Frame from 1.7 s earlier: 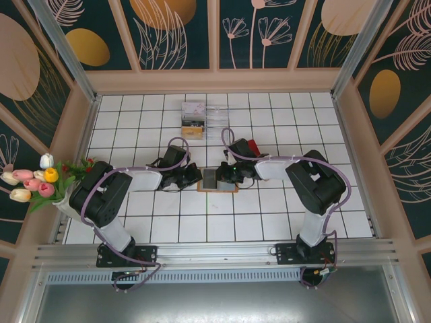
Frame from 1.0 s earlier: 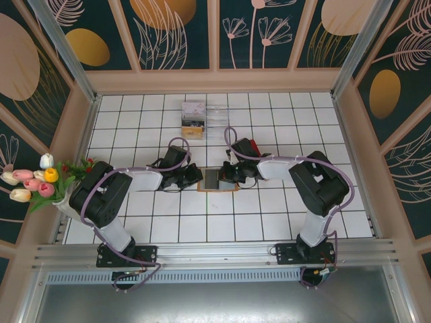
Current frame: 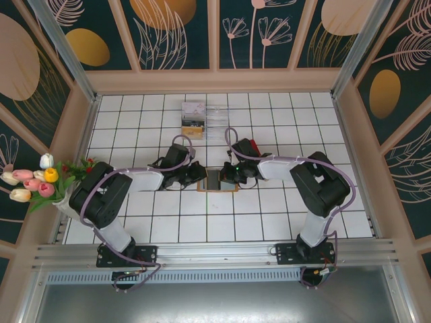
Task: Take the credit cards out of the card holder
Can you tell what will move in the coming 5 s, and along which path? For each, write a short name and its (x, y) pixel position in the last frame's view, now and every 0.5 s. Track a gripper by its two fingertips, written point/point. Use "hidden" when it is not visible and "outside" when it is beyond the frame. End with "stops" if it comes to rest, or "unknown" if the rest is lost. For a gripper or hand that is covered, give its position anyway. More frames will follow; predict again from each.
black credit card: (213, 180) (213, 180) (213, 180) (214, 180) (214, 179) (213, 179) (218, 178) (223, 179) (224, 177) (220, 171) (214, 162)
robot's left gripper: (205, 175)/(206, 174) (205, 176)/(206, 176) (205, 176)/(205, 176) (203, 177)/(205, 176) (203, 177)/(205, 176) (204, 177)/(204, 176) (204, 177)/(204, 176) (204, 176)/(205, 176) (203, 174)/(207, 172) (189, 171)/(200, 161) (185, 167)/(196, 155)
robot's right gripper: (221, 179)/(221, 179) (219, 178)/(221, 179) (218, 177)/(220, 178) (219, 178)/(220, 178) (220, 176)/(222, 177) (218, 176)/(220, 177) (225, 175)/(225, 175) (230, 174)/(230, 174) (230, 171)/(230, 171) (227, 164)/(227, 164) (222, 156)/(222, 156)

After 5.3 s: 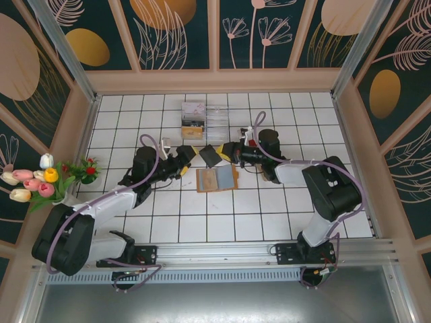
black credit card: (210, 156) (206, 152) (203, 148) (204, 146) (204, 143) (200, 127) (195, 112) (192, 113) (191, 117) (193, 119) (194, 120)
robot's left gripper: (190, 164)/(198, 152) (201, 153)/(202, 150) (200, 149)/(200, 148) (198, 144)/(198, 144) (196, 149)/(199, 141) (174, 161)/(188, 149) (152, 165)/(167, 151) (152, 168)/(167, 154) (154, 170)/(169, 156) stops
robot's right gripper: (217, 150)/(217, 150) (211, 147)/(211, 147) (209, 144)/(209, 147) (208, 145)/(209, 147) (210, 148)/(210, 148) (207, 125)/(207, 125) (202, 112)/(203, 112) (199, 116)/(199, 116) (197, 118)/(197, 118) (202, 117)/(202, 117) (201, 119)/(201, 119)

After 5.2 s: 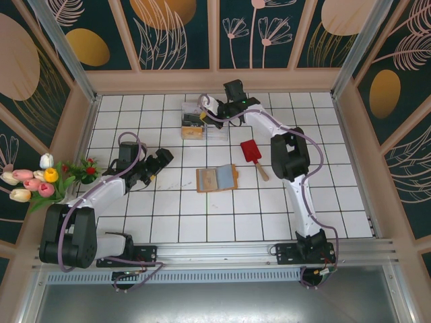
robot's left gripper: (157, 172)/(171, 158) (159, 173)/(172, 159) (159, 172)/(172, 158) (159, 172)/(172, 158) (159, 173)/(172, 159) (159, 172)/(172, 158) (161, 170)/(174, 159) (178, 175)/(191, 167) (183, 180)/(198, 172) (190, 181)/(203, 171) (200, 177)/(206, 171)
robot's right gripper: (201, 118)/(201, 118) (200, 120)/(200, 120) (199, 121)/(199, 121) (199, 122)/(199, 121) (199, 122)/(199, 119) (199, 120)/(200, 117) (215, 113)/(221, 109) (235, 132)/(243, 132) (212, 153)/(225, 154) (214, 170)/(224, 172) (218, 175)/(227, 177)

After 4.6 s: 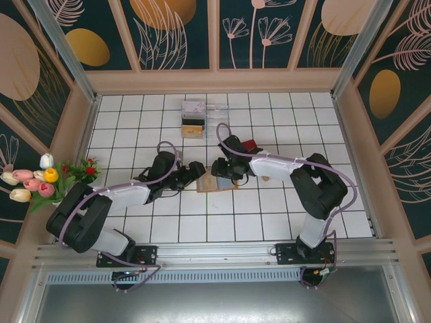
robot's left gripper: (193, 180)/(205, 171) (200, 175)/(206, 170) (194, 172)/(201, 168) (198, 177)/(204, 173) (198, 181)/(204, 177) (198, 180)/(205, 177) (198, 179)/(203, 177) (199, 182)/(204, 179) (201, 181)/(206, 179) (206, 178)/(208, 176) (202, 179)/(202, 179)

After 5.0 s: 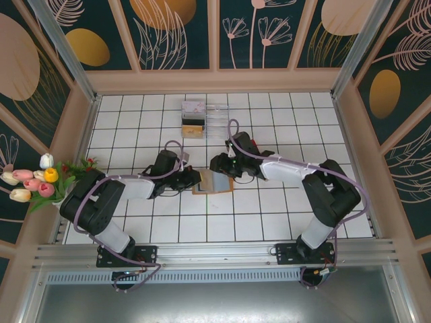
gold credit card with black stripe: (208, 180) (209, 179) (210, 179) (213, 180) (215, 182) (215, 182) (215, 182) (215, 182) (215, 182) (211, 180) (200, 173)
robot's left gripper: (202, 179)/(202, 179) (198, 181)/(199, 180) (206, 177)/(211, 174) (210, 179)/(215, 175) (199, 173)/(203, 170) (206, 179)/(210, 176) (207, 181)/(211, 179) (207, 182)/(211, 180) (209, 182)/(212, 180) (208, 183)/(209, 182) (202, 181)/(202, 180)
robot's right gripper: (211, 167)/(219, 170) (207, 175)/(212, 177) (213, 168)/(218, 170) (221, 161)/(227, 163) (221, 173)/(224, 174) (219, 177)/(222, 178) stops

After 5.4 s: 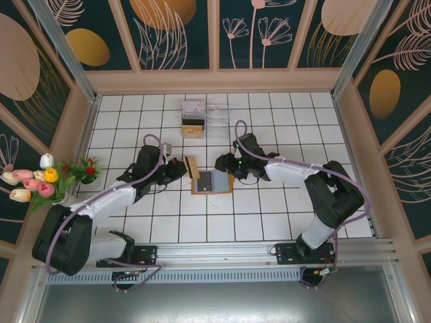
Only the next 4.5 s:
gold credit card with black stripe: (192, 167) (186, 154) (181, 145) (182, 142) (184, 141) (187, 140) (198, 123) (206, 110) (192, 122) (189, 130)
robot's left gripper: (187, 168)/(187, 168) (180, 154)/(180, 154) (175, 149)/(175, 149) (173, 144)/(173, 144) (174, 143)/(174, 143) (172, 152)/(176, 143) (157, 170)/(171, 157) (150, 168)/(167, 156) (150, 170)/(168, 159) (151, 171)/(169, 160)
robot's right gripper: (217, 166)/(226, 171) (206, 146)/(217, 151) (195, 130)/(201, 138) (186, 137)/(189, 142) (186, 140)/(187, 142) (189, 143)/(189, 143) (206, 123)/(206, 123) (212, 110)/(212, 109) (198, 126)/(198, 126) (194, 128)/(194, 128)

